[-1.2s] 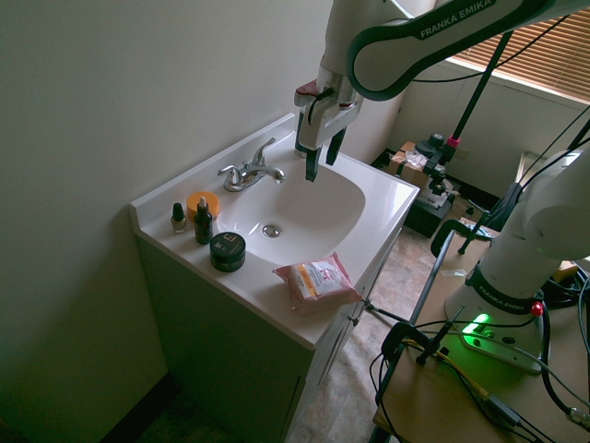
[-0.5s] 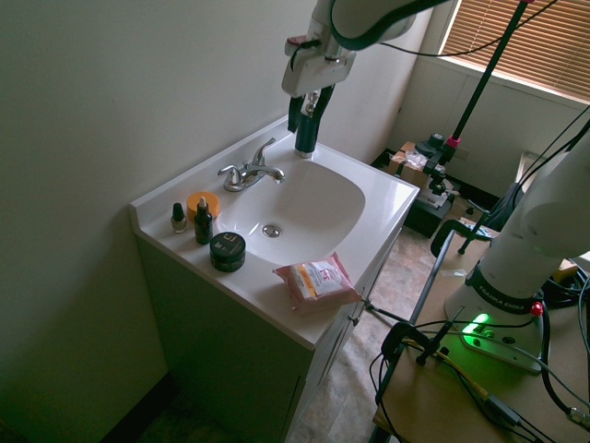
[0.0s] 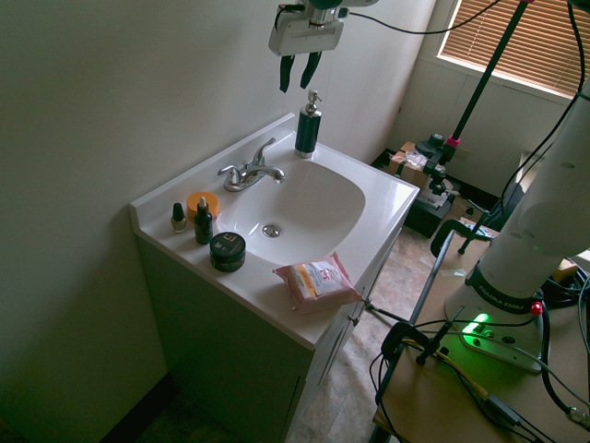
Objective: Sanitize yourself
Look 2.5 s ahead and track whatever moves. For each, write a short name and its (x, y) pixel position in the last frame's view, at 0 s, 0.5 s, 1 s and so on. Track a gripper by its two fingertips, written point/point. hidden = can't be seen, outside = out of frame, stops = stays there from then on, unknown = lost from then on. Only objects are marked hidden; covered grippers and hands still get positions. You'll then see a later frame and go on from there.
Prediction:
robot gripper: (283, 91)/(303, 88) (296, 89)/(308, 88) (310, 87)/(313, 88) (312, 91)/(314, 91) (312, 95)/(315, 95) (316, 91)/(320, 92)

